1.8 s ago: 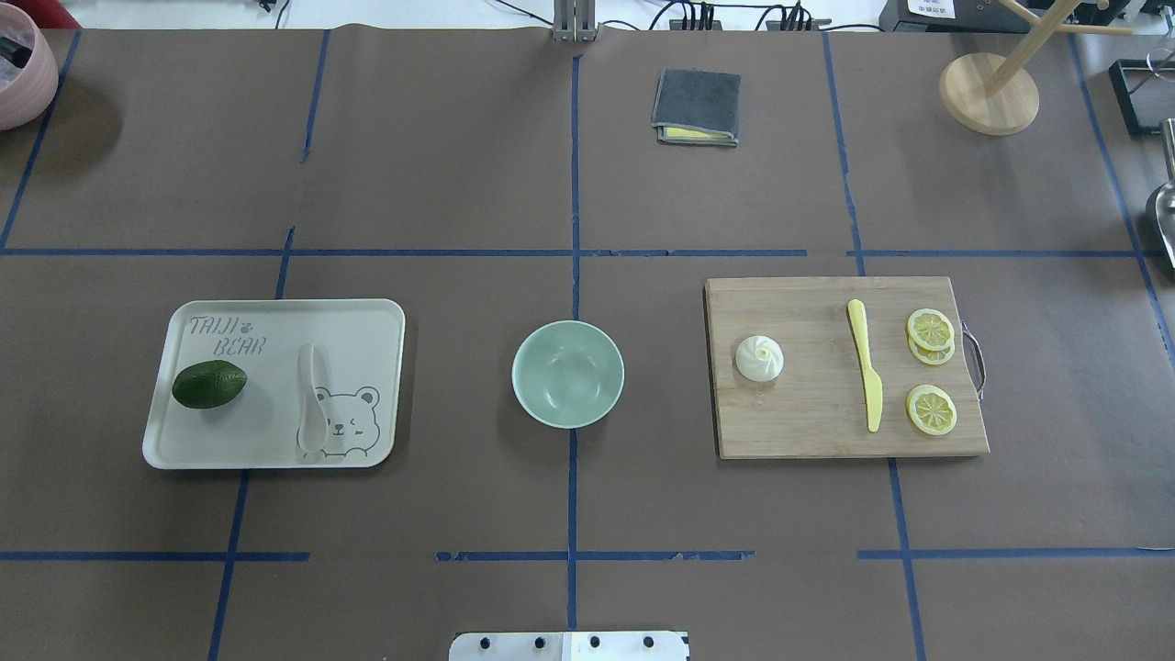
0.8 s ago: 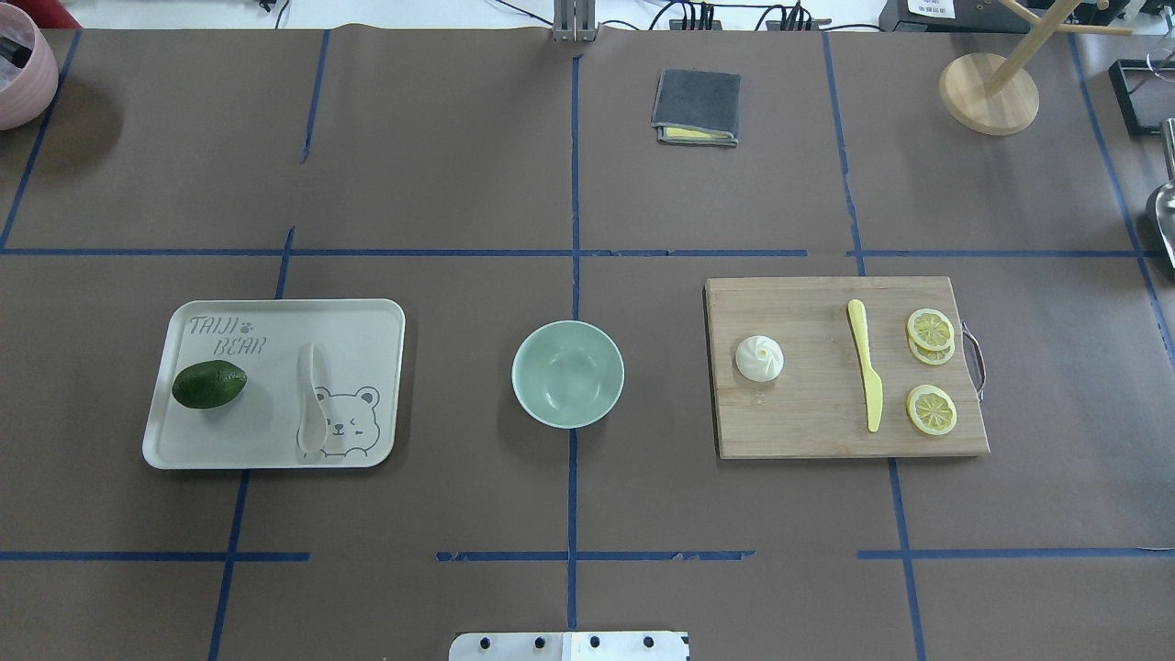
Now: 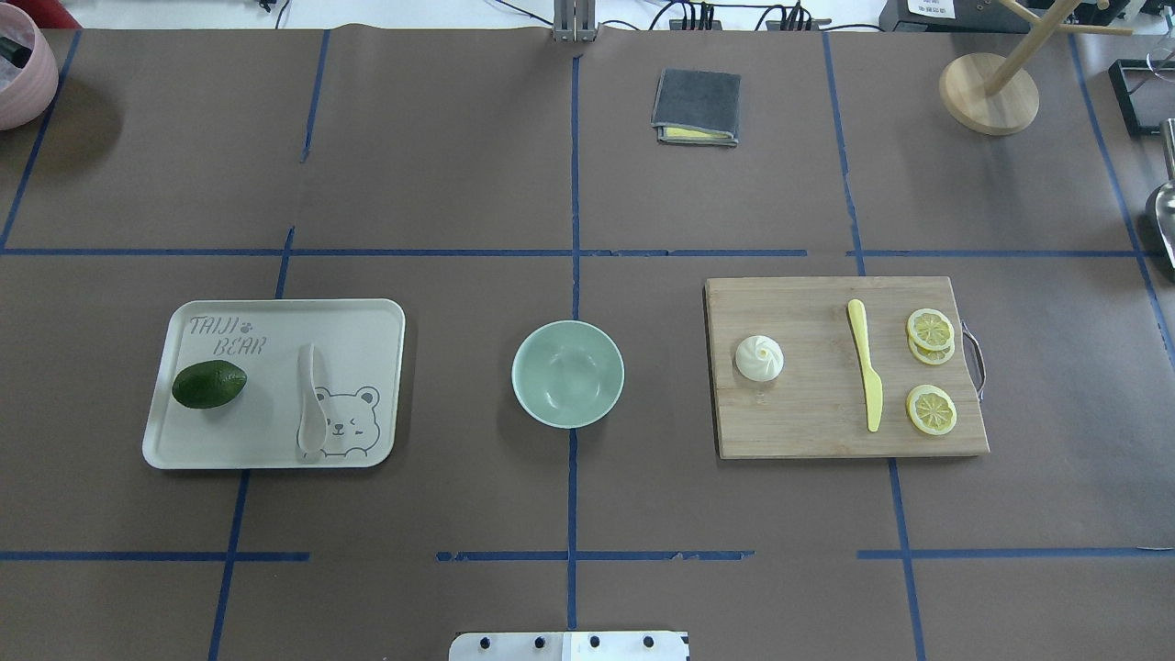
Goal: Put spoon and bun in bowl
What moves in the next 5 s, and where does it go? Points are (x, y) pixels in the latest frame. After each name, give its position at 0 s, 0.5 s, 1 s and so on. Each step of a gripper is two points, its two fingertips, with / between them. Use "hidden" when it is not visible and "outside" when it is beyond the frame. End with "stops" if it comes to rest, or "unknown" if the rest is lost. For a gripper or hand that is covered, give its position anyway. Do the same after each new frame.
white ceramic spoon: (312, 404) (312, 404) (312, 404) (312, 404) (312, 404) (312, 404) (312, 404) (312, 404) (312, 403) (325, 398) (403, 375)
robot's left gripper: outside (85, 151)/(144, 179) (183, 266)/(253, 273) (263, 344)/(320, 336) (286, 361)/(340, 354) (284, 367)/(334, 360) (287, 368)/(334, 362) (290, 373)/(336, 367) (308, 372)/(325, 370) (319, 368)/(331, 366) (395, 343)/(407, 340)

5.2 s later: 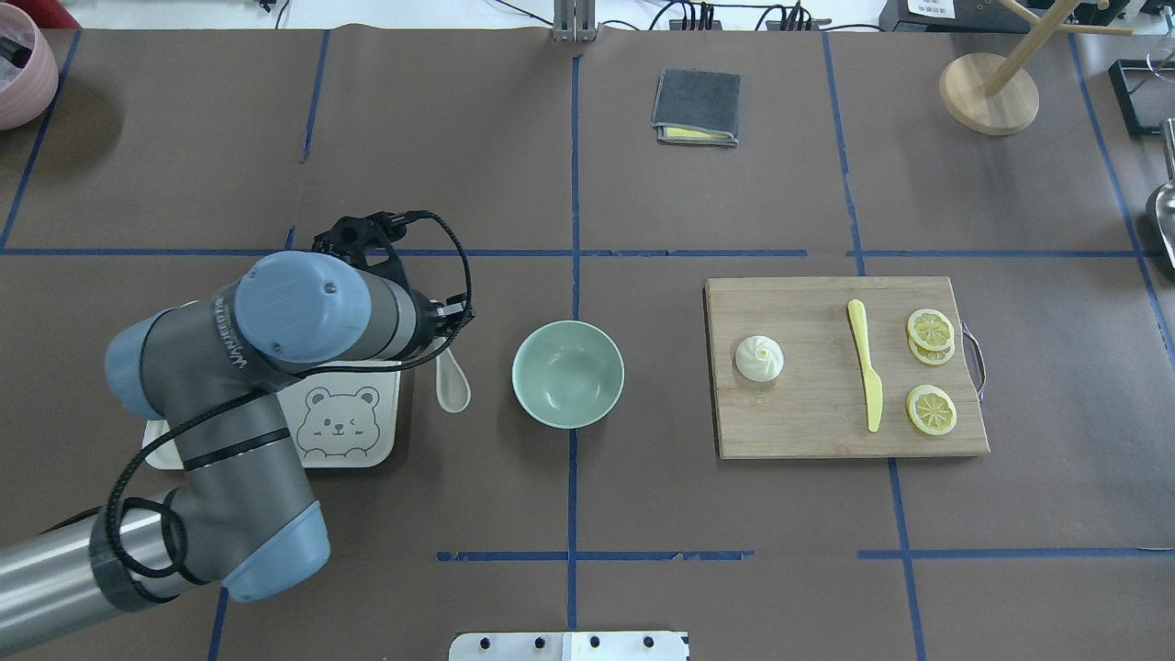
white ceramic spoon: (448, 362) (532, 347) (548, 355) (556, 365) stops
robot's left gripper: (436, 331)/(448, 327) (511, 318)/(522, 311) (519, 331)/(543, 320) (440, 306)/(512, 302) (240, 165)/(307, 200) outside outside outside stops
robot's right gripper: outside outside outside outside (1152, 175)/outside (995, 175)/(1061, 159) (837, 211)/(909, 202) (752, 305)/(821, 291) (737, 353)/(793, 339) (740, 364)/(787, 352) (745, 355)/(754, 353)

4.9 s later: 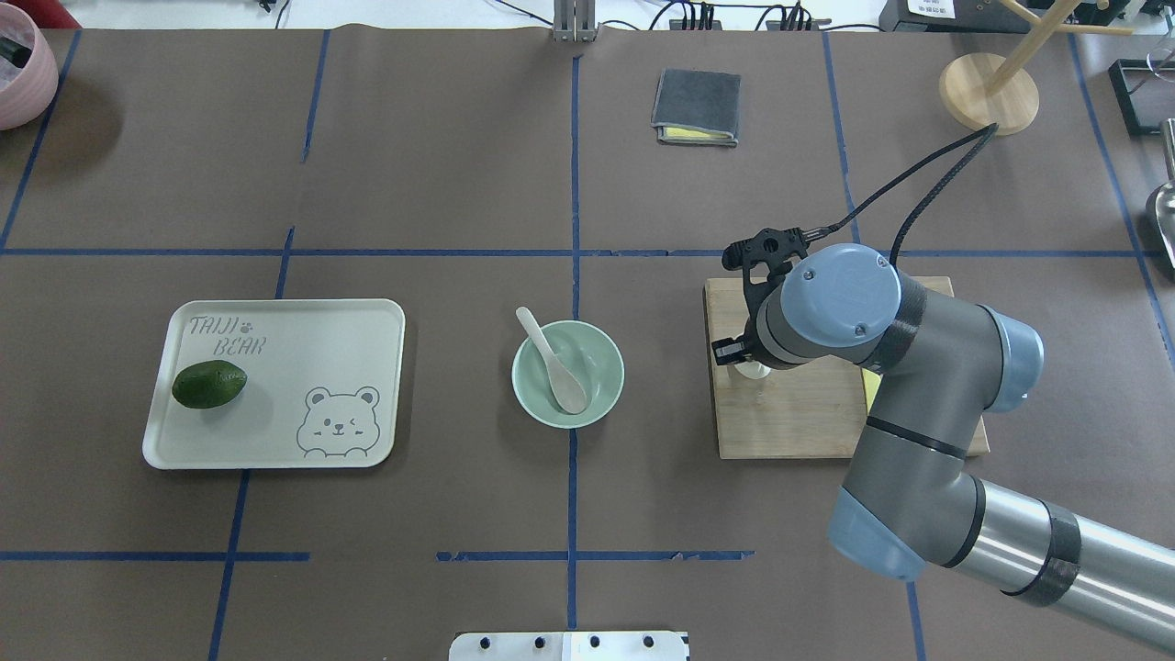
white steamed bun: (753, 356) (716, 344) (622, 318) hidden hidden (580, 375) stops
robot's right gripper: (744, 356)/(756, 353) (712, 341)/(720, 339) (612, 313)/(617, 312) (574, 348)/(580, 348) (565, 358)/(606, 356) (661, 243)/(735, 227) (1002, 120)/(1066, 89) outside outside outside outside

